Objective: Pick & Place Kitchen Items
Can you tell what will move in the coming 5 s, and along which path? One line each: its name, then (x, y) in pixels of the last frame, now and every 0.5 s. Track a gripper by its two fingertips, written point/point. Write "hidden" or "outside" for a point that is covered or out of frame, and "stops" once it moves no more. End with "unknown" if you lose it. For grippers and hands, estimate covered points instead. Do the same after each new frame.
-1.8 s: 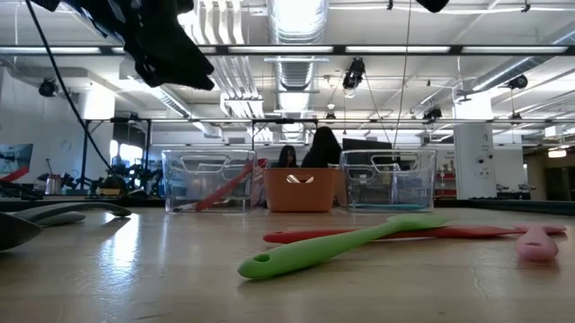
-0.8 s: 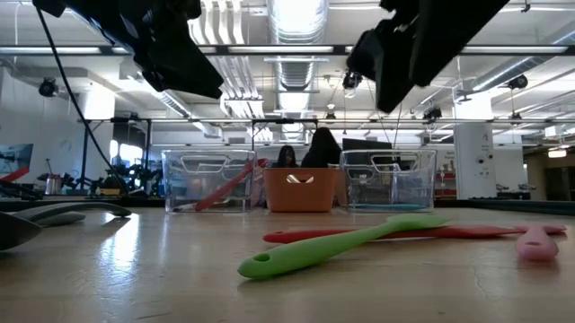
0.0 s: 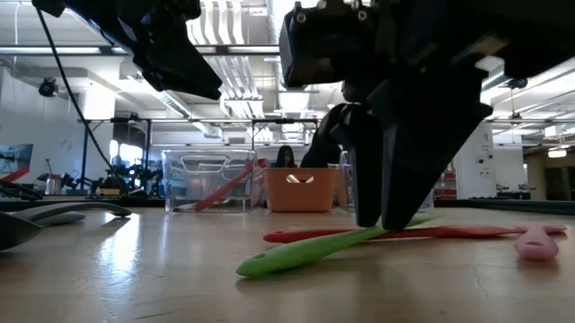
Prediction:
green silicone spatula: (337, 242) (349, 243) (377, 236) (377, 236) (377, 235) (378, 234) (378, 233) (375, 230) (370, 226) stops
robot's left gripper: (219, 94)/(220, 82) (219, 93)/(220, 82) (219, 94)/(220, 82) (208, 114)/(201, 93) (223, 153)/(206, 115) (251, 163)/(234, 122) (247, 163)/(228, 119) (240, 180)/(220, 133) (279, 208)/(252, 152) (305, 204)/(287, 174) (306, 215)/(291, 196)
robot's right gripper: (393, 226)/(369, 225) (396, 259)/(375, 249) (387, 255)/(385, 254) (387, 256)/(386, 255) (382, 252)/(381, 252) (377, 248)/(376, 248) (378, 245)/(377, 244) (361, 223)/(361, 223) stops

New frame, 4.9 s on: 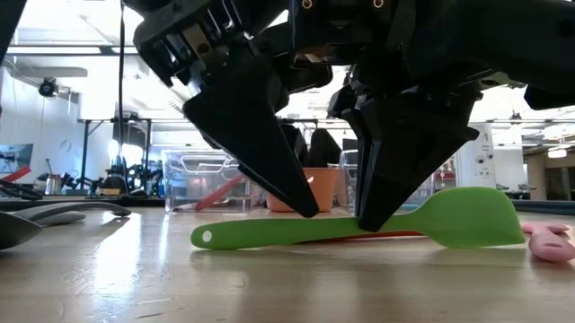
green silicone spatula: (368, 224) (374, 224) (379, 224) (385, 223) (384, 223) (380, 224) (368, 172) (334, 13) (315, 8) (304, 5) (305, 4)
pink silicone utensil: (548, 241) (553, 241) (558, 241) (562, 240) (563, 238) (562, 237) (570, 240) stops
robot's left gripper: (311, 209)/(297, 189) (304, 261)/(291, 247) (306, 290)/(303, 290) (306, 291)/(304, 291) (317, 254)/(315, 253) (303, 246)/(302, 245) (314, 179)/(312, 177) (330, 21)/(329, 17) outside outside outside
robot's right gripper: (362, 223)/(362, 222) (363, 223)/(362, 222) (365, 224)/(364, 223) (368, 216)/(367, 215) (373, 75)/(361, 84) outside outside outside outside outside outside

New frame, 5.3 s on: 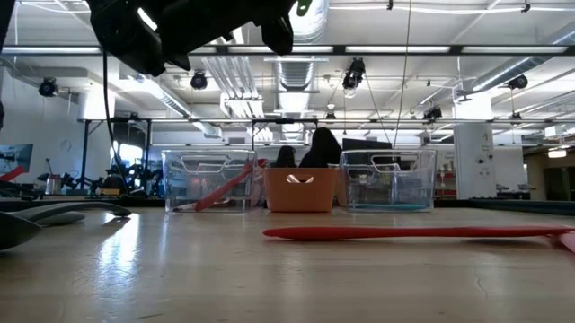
green silicone spatula: (305, 4) (343, 6) (368, 16) (375, 39) (372, 86) (367, 129) (370, 159) (375, 175) (378, 185) (379, 194) (381, 202)
robot's left gripper: outside outside (330, 7)/outside outside outside outside (304, 3)/outside outside stops
robot's right gripper: outside outside outside (366, 46)/(367, 47) (362, 99)/(362, 99) (359, 140)/(360, 140) (365, 171)/(366, 172) (371, 192)/(371, 192) (372, 194)/(372, 194) (370, 193)/(374, 194) (364, 154)/(367, 155)

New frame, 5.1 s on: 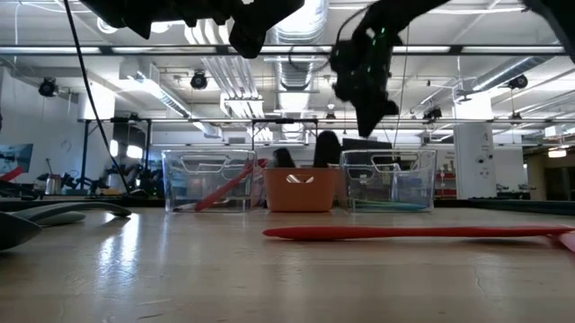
dark grey ladle: (47, 223) (47, 223) (47, 223) (47, 223) (47, 223) (47, 223) (52, 221) (61, 218) (79, 209) (99, 187) (129, 148)
robot's left gripper: outside (297, 12)/outside (207, 62)/(202, 24) (114, 106)/(130, 69) (52, 164)/(78, 120) (28, 208)/(61, 173) (48, 236)/(79, 202) (93, 229)/(111, 206) (112, 222)/(114, 219) (128, 196)/(129, 193) (166, 116)/(166, 112)
robot's right gripper: (363, 139)/(365, 140) (375, 40)/(376, 41) (404, 14)/(404, 15) (409, 62)/(408, 62) (404, 54)/(404, 55) (400, 51)/(400, 52) (392, 45)/(392, 46) stops

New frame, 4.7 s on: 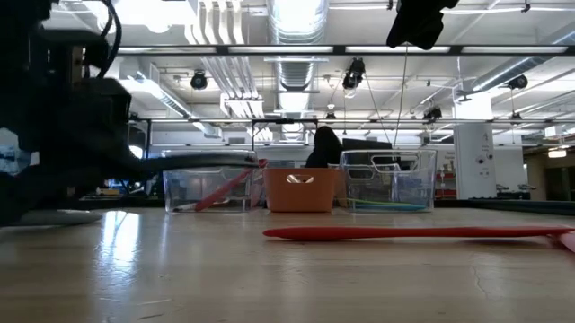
dark grey ladle: (106, 176) (144, 129) (182, 83) (204, 67) (214, 77) (223, 109) (226, 140) (224, 163) (221, 181) stops
robot's left gripper: (141, 173)/(142, 169) (189, 76)/(189, 71) (223, 45)/(224, 42) (234, 39)/(235, 37) (231, 58)/(232, 57) (238, 93)/(239, 92) (243, 127)/(244, 126) (239, 157)/(240, 156) (235, 168)/(237, 166) (236, 153)/(244, 145) (221, 78)/(226, 63)
robot's right gripper: (390, 44)/(390, 45) (389, 43)/(389, 44) (389, 43)/(388, 43) (388, 43)/(388, 43) (387, 44)/(387, 45) (387, 44)/(387, 45) (388, 45)/(388, 46) (392, 53)/(392, 54) (400, 71)/(400, 72) stops

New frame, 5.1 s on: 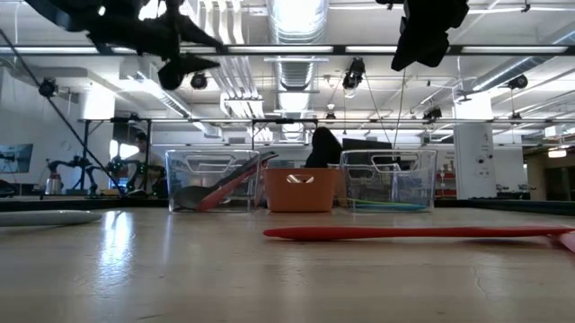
robot's left gripper: (217, 62)/(220, 44) (203, 12)/outside (190, 26)/(183, 3) (198, 64)/(199, 46) (203, 71)/(201, 55) (216, 72)/(216, 61) (211, 55)/(211, 44) (212, 58)/(214, 47) (209, 64)/(212, 53) (195, 56)/(197, 45) (195, 37)/(199, 28)
robot's right gripper: (395, 68)/(395, 68) (389, 63)/(389, 64) (387, 57)/(387, 58) (376, 54)/(376, 55) (360, 65)/(359, 65) (404, 88)/(403, 89) (385, 89)/(384, 91) (382, 43)/(375, 55) (385, 70)/(374, 86) (416, 122)/(411, 138) (442, 119)/(439, 139)

